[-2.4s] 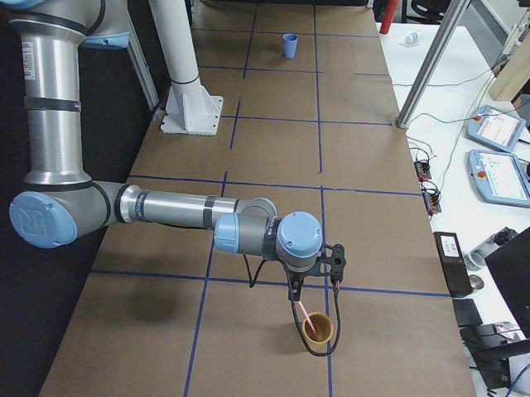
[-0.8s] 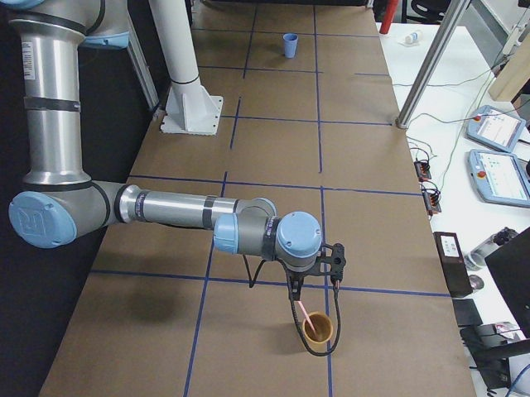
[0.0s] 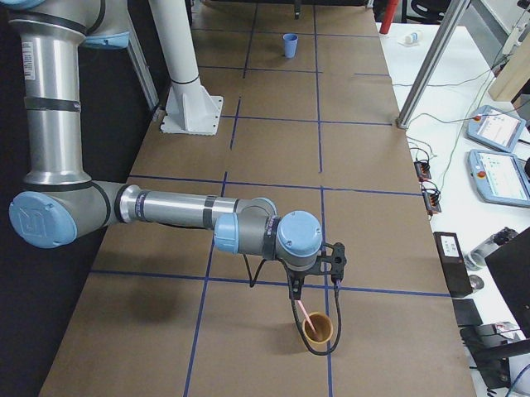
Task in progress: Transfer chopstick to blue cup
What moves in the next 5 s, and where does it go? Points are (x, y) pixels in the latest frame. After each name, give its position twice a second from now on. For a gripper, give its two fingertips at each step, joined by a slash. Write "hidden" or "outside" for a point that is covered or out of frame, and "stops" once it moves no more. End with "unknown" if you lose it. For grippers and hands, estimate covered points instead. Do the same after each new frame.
blue cup: (290, 45) (290, 45) (290, 45) (290, 48) (290, 52) (290, 56) (290, 77) (291, 105) (289, 108) stops
robot's left gripper: (293, 17)/(293, 24) (289, 29)/(289, 36) (286, 34)/(286, 41) (287, 39)/(287, 41) (287, 35)/(287, 35) (290, 37)/(290, 38) (282, 77)/(282, 78) (287, 98)/(287, 98) (286, 100)/(286, 102) (289, 89)/(292, 97) (296, 59)/(300, 68)
robot's right gripper: (300, 257)/(297, 289) (300, 257)/(297, 289) (300, 257)/(296, 289) (300, 256)/(296, 287) (299, 252)/(296, 284) (300, 249)/(297, 281) (303, 246)/(299, 278) (302, 246)/(298, 277) (303, 245)/(300, 276) (301, 246)/(298, 278) (304, 250)/(300, 281)

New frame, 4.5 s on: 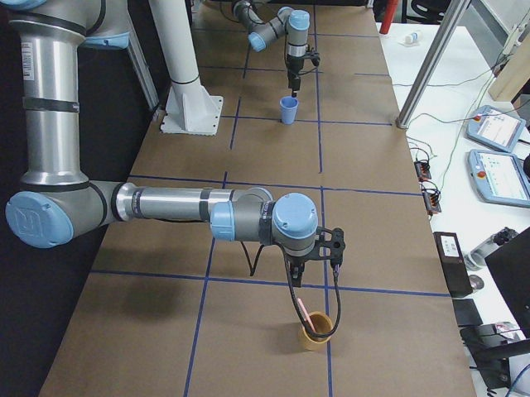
pink chopstick: (309, 319) (309, 319) (309, 319) (309, 319) (309, 322) (308, 324) (309, 324) (310, 322) (303, 291) (281, 243) (285, 191)
robot's left gripper: (288, 91)/(291, 98) (296, 61)/(300, 70) (297, 49)/(301, 57) (297, 47)/(300, 55) (295, 46)/(299, 54) (294, 41)/(297, 49) (296, 39)/(300, 46) (296, 38)/(299, 46) (295, 36)/(298, 43) (298, 26)/(301, 34) (307, 2)/(306, 12)
robot's right gripper: (301, 246)/(298, 278) (304, 249)/(300, 281) (329, 266)/(324, 299) (323, 288)/(316, 321) (304, 298)/(297, 329) (295, 307)/(289, 330) (296, 316)/(296, 318) (297, 309)/(296, 311) (283, 271)/(282, 273) (258, 222)/(257, 223) (290, 157)/(289, 159)

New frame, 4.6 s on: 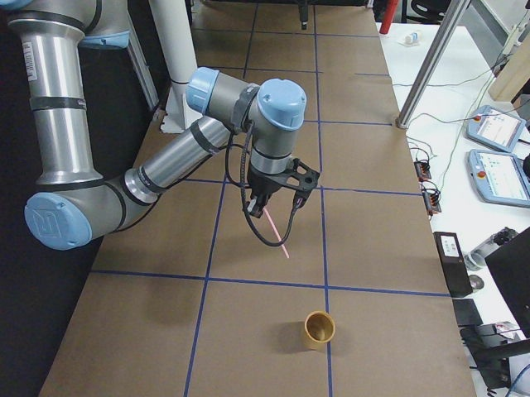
pink chopstick: (276, 232) (288, 179) (299, 126) (301, 94) (291, 84) (288, 84) (286, 87) (285, 91) (283, 95) stops
robot's left gripper: (302, 21)/(303, 29) outside/(305, 8) outside outside outside outside outside outside outside outside outside
robot's right gripper: (260, 210)/(259, 211) (296, 143)/(295, 144) (296, 97)/(295, 98) (284, 78)/(283, 80) (277, 72)/(277, 73) (276, 72)/(275, 72) (276, 75)/(275, 76) (280, 70)/(276, 79) (294, 68)/(288, 84) (307, 104)/(307, 121) (312, 146)/(314, 165)

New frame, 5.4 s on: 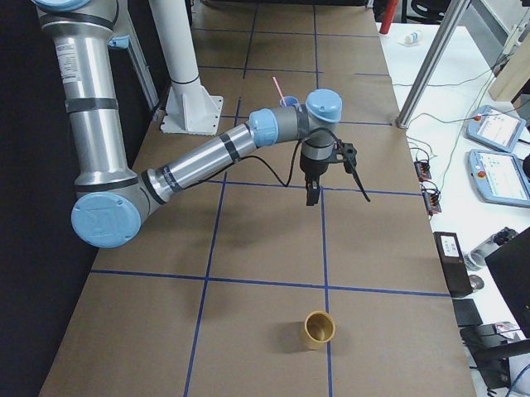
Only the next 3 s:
robot's right gripper: (306, 199)/(308, 224) (297, 256)/(299, 287) (298, 262)/(298, 294) (297, 259)/(297, 289) stops

